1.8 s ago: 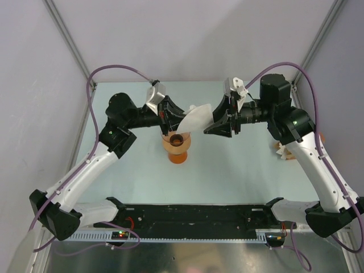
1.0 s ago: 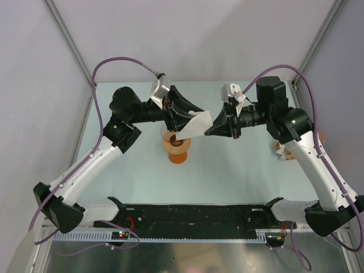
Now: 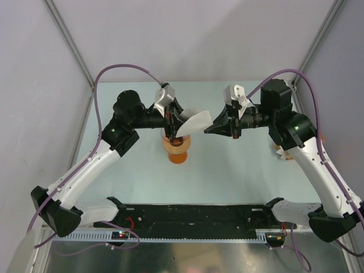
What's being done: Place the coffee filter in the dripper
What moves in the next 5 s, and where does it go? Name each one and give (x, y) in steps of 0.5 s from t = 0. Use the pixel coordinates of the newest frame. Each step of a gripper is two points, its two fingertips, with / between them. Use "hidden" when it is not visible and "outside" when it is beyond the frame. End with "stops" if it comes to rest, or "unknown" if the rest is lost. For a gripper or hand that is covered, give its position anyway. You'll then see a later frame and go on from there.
white paper coffee filter: (194, 122) (192, 127) (192, 126) (191, 122) (191, 118) (190, 117) (189, 116) (188, 115) stops
robot's left gripper: (201, 124)/(201, 127) (197, 130)/(197, 130) (194, 126)/(195, 130) (188, 118)/(192, 123) (189, 118)/(192, 119) (188, 117)/(191, 117) (189, 118)/(191, 118) (189, 118)/(190, 118) stops
robot's right gripper: (204, 131)/(204, 131) (205, 134)/(204, 122) (201, 130)/(201, 130) (202, 122)/(202, 122) (201, 116)/(201, 116) (200, 117)/(200, 117) (200, 115)/(200, 115) (199, 115)/(199, 115) (198, 132)/(202, 108) (204, 133)/(206, 119) (198, 126)/(199, 122)

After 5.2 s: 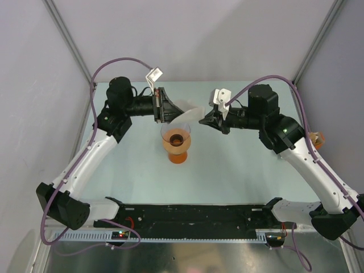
white paper coffee filter: (188, 113) (189, 114) (188, 110) (188, 101) (189, 95) (191, 95) (191, 95) (191, 96) (191, 98) stops
robot's left gripper: (189, 117)/(189, 117) (189, 117)/(189, 118) (190, 118)/(190, 118) (182, 98)/(182, 98) (177, 90)/(177, 90) (181, 90)/(181, 90) (180, 87)/(180, 87) (181, 87)/(181, 87) (184, 89)/(184, 89) (184, 87)/(184, 87) (187, 88)/(187, 88)
robot's right gripper: (200, 120)/(200, 120) (200, 119)/(200, 119) (200, 117)/(200, 117) (212, 113)/(225, 95) (212, 102)/(230, 87) (194, 99)/(213, 84) (194, 100)/(212, 85) (191, 98)/(207, 86) (192, 94)/(209, 83) (195, 94)/(202, 90) (196, 93)/(199, 91)

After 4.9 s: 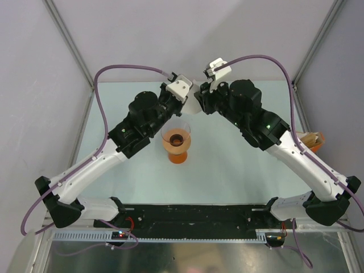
white paper coffee filter: (193, 98) (194, 97) (194, 97) (196, 97) (197, 94) (205, 98) (211, 118) (207, 133) (205, 137) stops
robot's left gripper: (187, 88)/(187, 88) (188, 88)/(188, 88) (190, 87)/(190, 87) (190, 87)/(193, 89) (188, 89)/(188, 89) (187, 96)/(196, 106) (175, 113)/(177, 120) (180, 117)/(181, 125) (188, 113)/(190, 118) (194, 118)/(195, 122) (194, 123)/(194, 123)
robot's right gripper: (195, 93)/(198, 91) (193, 94)/(203, 86) (198, 92)/(206, 86) (198, 88)/(198, 88) (200, 86)/(200, 86) (207, 80)/(207, 80) (207, 111)/(207, 111) (203, 124)/(203, 124) (203, 126)/(203, 126) (201, 128)/(201, 128) (199, 128)/(199, 128)

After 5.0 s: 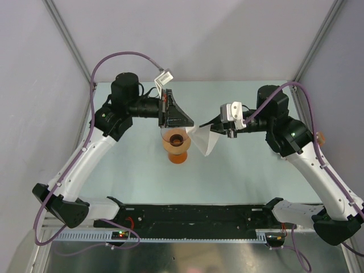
white paper coffee filter: (204, 138) (202, 126) (199, 97) (198, 87) (198, 82) (199, 80) (200, 79) (201, 84) (201, 91) stops
robot's left gripper: (194, 123)/(194, 123) (190, 116)/(190, 116) (183, 86)/(183, 86) (181, 78)/(181, 78) (181, 74)/(181, 74) (183, 73)/(183, 73) (185, 77)/(185, 77) (184, 87)/(184, 87) (183, 92)/(183, 92) (183, 92)/(183, 92) (174, 91)/(179, 104)
robot's right gripper: (199, 128)/(199, 128) (203, 129)/(205, 105) (213, 114)/(223, 90) (204, 114)/(214, 89) (196, 113)/(205, 88) (184, 104)/(192, 85) (192, 87)/(192, 87) (195, 92)/(195, 92) (192, 104)/(197, 92) (196, 100)/(196, 100) (200, 103)/(200, 103)

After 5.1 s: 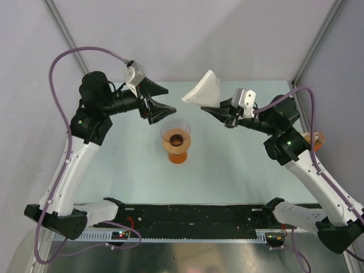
white paper coffee filter: (204, 92) (198, 101) (197, 102) (196, 102) (195, 98) (195, 96) (197, 102) (199, 107) (200, 103) (199, 102) (197, 106)
robot's left gripper: (169, 91)/(176, 108) (178, 99)/(184, 119) (185, 108)/(188, 121) (187, 112)/(189, 119) (188, 110)/(188, 110) (182, 100)/(182, 100) (184, 106)/(184, 106) (188, 109)/(188, 114) (167, 81)/(177, 96) (184, 89)/(193, 103) (187, 94)/(187, 94)
robot's right gripper: (201, 106)/(201, 106) (197, 115)/(197, 115) (195, 115)/(195, 115) (194, 116)/(194, 116) (195, 118)/(198, 105) (214, 99)/(226, 78) (210, 96)/(216, 77) (202, 98)/(202, 97) (207, 91)/(207, 91) (206, 90)/(206, 90) (206, 97)/(206, 96)

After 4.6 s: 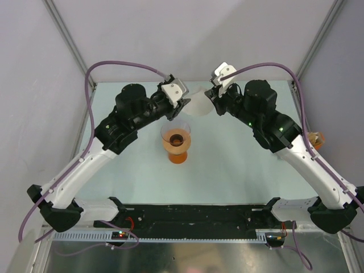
white paper coffee filter: (198, 102) (196, 108) (197, 114) (198, 115) (202, 114) (208, 121) (207, 131) (205, 129) (201, 117) (197, 101) (193, 86)
robot's left gripper: (186, 92)/(190, 98) (188, 95)/(188, 95) (191, 102)/(191, 102) (191, 102)/(191, 102) (183, 91)/(192, 113) (178, 105)/(183, 127) (193, 119)/(194, 137) (196, 128)/(196, 131) (193, 125)/(193, 125) (189, 110)/(189, 110) (193, 98)/(193, 98)
robot's right gripper: (205, 92)/(205, 92) (202, 103)/(209, 95) (197, 106)/(203, 92) (197, 108)/(200, 101) (202, 101)/(202, 101) (202, 112)/(202, 112) (198, 123)/(198, 123) (195, 128)/(195, 126) (204, 131)/(205, 105) (213, 128)/(220, 105) (193, 103)/(201, 83)

